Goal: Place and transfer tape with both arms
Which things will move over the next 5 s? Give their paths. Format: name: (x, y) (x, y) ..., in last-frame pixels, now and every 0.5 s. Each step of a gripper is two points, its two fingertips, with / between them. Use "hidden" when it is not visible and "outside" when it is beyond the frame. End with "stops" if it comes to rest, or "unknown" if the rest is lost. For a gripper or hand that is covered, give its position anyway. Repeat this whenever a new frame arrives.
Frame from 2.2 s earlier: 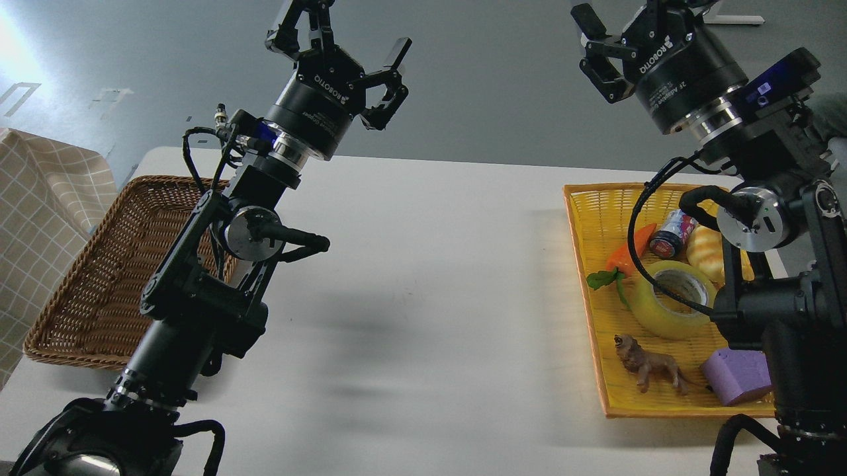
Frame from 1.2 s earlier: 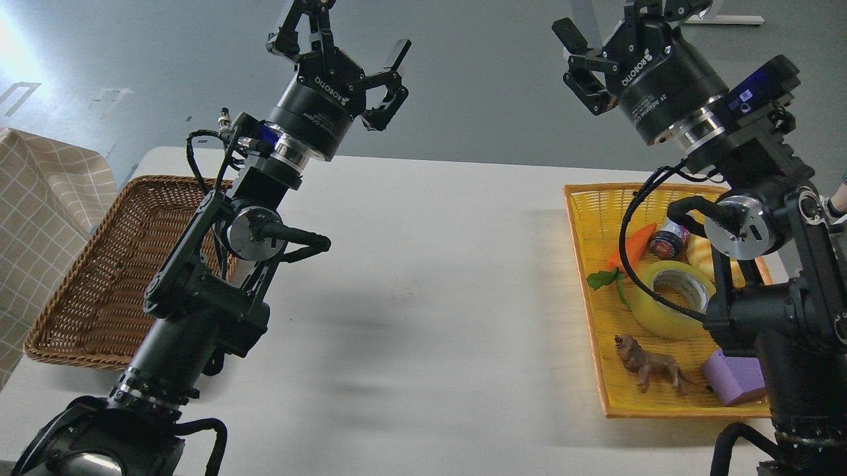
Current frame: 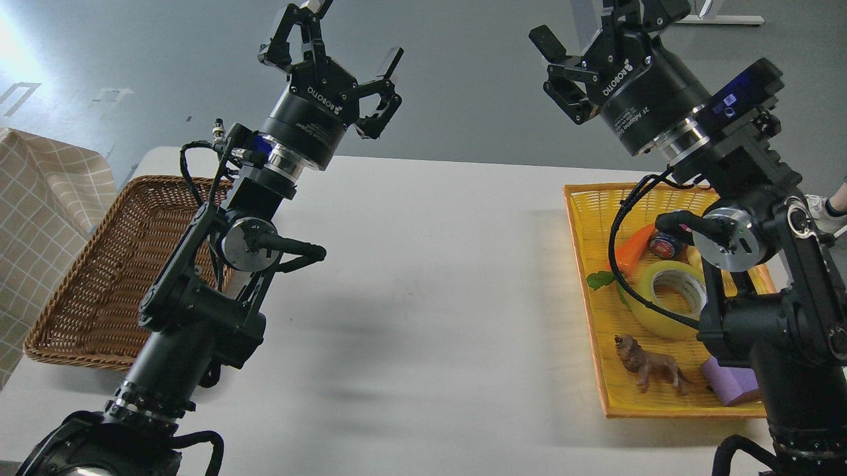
robot's left gripper: outside/(392, 45) outside/(392, 46) outside/(370, 41) outside/(367, 39) outside/(364, 48) (299, 3)/(362, 52) (297, 9)/(359, 59) (288, 17)/(347, 66) (288, 16)/(348, 65) (287, 21)/(346, 70) (282, 27)/(340, 76)
robot's right gripper: outside/(538, 24) outside/(537, 22) outside/(532, 37) (630, 49)/(658, 84) (739, 26)/(776, 57) (742, 172)/(803, 175) (732, 186)/(792, 188) (706, 239)/(763, 241) (686, 262)/(742, 261) (677, 280)/(731, 281) (676, 294)/(719, 297)

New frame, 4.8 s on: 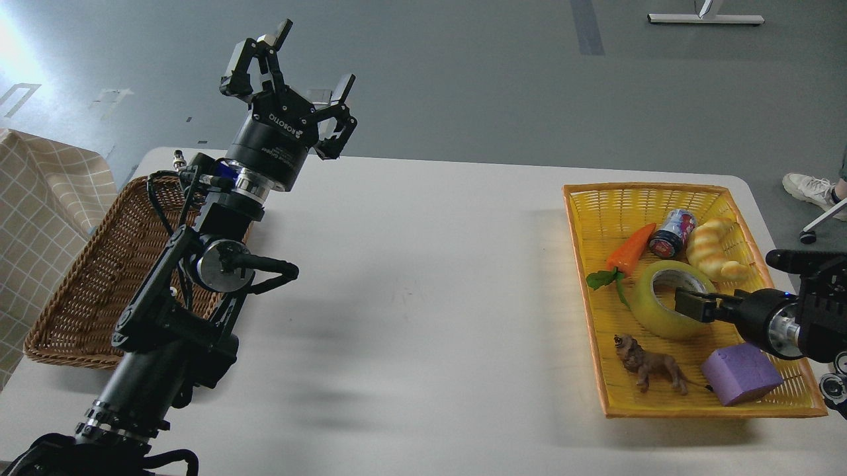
yellow tape roll: (675, 299) (675, 299) (678, 301) (684, 286) (649, 141) (516, 117) (422, 184) (419, 239) (419, 257) (420, 266) (424, 274)
robot's left gripper: (286, 24)/(344, 73) (274, 27)/(333, 75) (267, 25)/(326, 73) (266, 25)/(326, 74) (271, 25)/(330, 74) (265, 22)/(324, 71) (256, 20)/(317, 68) (246, 16)/(309, 64) (239, 16)/(301, 65) stops
robot's right gripper: (678, 293)/(724, 295) (688, 296)/(719, 298) (702, 297)/(702, 297) (713, 279)/(713, 279) (696, 147)/(696, 147) (538, 100)/(538, 100) (430, 177)/(430, 177) (441, 231)/(441, 231) (442, 251)/(442, 251) (441, 257)/(441, 257) (422, 266)/(462, 261)

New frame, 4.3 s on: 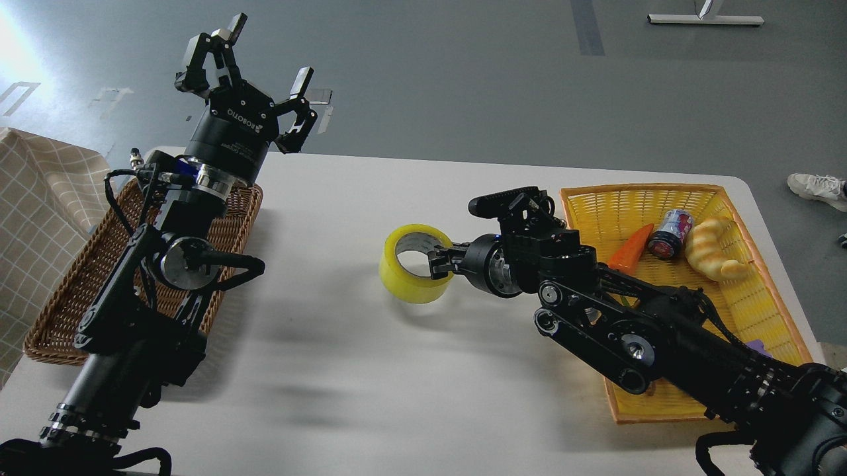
yellow tape roll: (418, 263) (423, 271) (427, 279) stops
robot's left gripper: (240, 18)/(302, 66) (239, 19)/(301, 67) (239, 20)/(301, 68) (233, 17)/(297, 64) (242, 13)/(306, 63) (238, 6)/(308, 54) outside/(322, 37) outside/(298, 40) outside/(319, 37) (398, 53)/(374, 74) (436, 178)/(392, 164)
robot's right gripper: (440, 252)/(440, 252) (428, 262)/(455, 257) (419, 265)/(466, 260) (478, 111)/(522, 134) (585, 7)/(565, 77) outside/(637, 10) outside/(614, 27) outside/(596, 21) outside/(589, 29) outside/(587, 43) outside/(585, 57)

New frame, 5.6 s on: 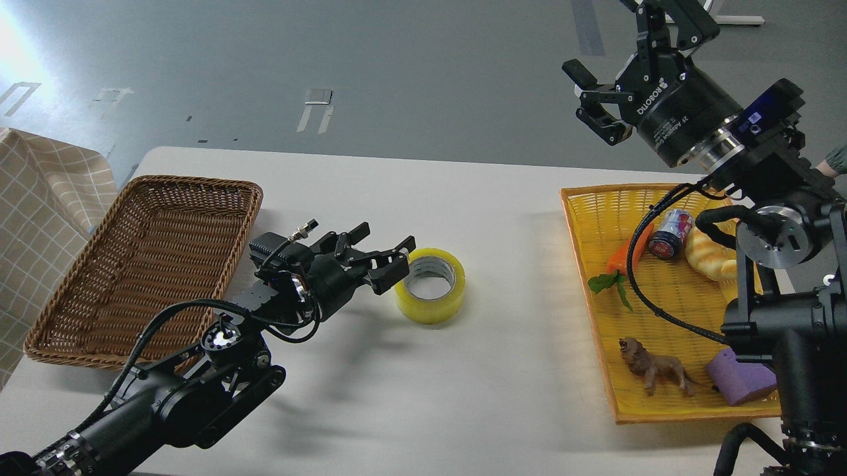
yellow tape roll: (430, 284) (430, 284) (430, 284) (430, 284) (430, 284) (419, 276) (409, 268) (401, 231) (348, 191) (268, 182) (196, 230)
robot's left gripper: (410, 239)/(368, 227) (406, 247)/(362, 232) (426, 248)/(382, 228) (445, 268)/(401, 250) (433, 270)/(397, 255) (399, 261)/(399, 261) (395, 255)/(395, 255) (384, 213)/(384, 213) (329, 179)/(329, 179) (209, 141)/(209, 141) (107, 228)/(107, 228)
robot's right gripper: outside/(570, 57) outside/(558, 71) (595, 12)/(559, 82) (598, 27)/(562, 95) (604, 33)/(567, 99) (603, 56)/(568, 120) (603, 67)/(568, 129) (603, 71)/(569, 132) (602, 67)/(568, 129) (600, 75)/(567, 136) (598, 86)/(566, 146)

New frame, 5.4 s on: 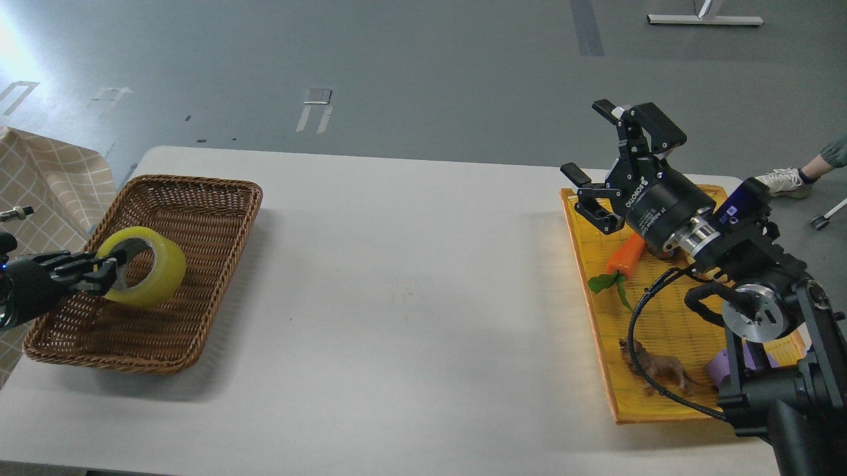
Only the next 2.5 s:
yellow tape roll: (142, 267) (151, 256) (163, 243) stops
robot's left gripper: (114, 254)/(114, 254) (141, 246)/(118, 241) (138, 232)/(89, 224) (171, 80)/(139, 96) outside outside
robot's right gripper: (599, 101)/(567, 160) (600, 105)/(568, 163) (602, 108)/(570, 165) (603, 108)/(570, 165) (615, 76)/(576, 137) outside/(590, 48)

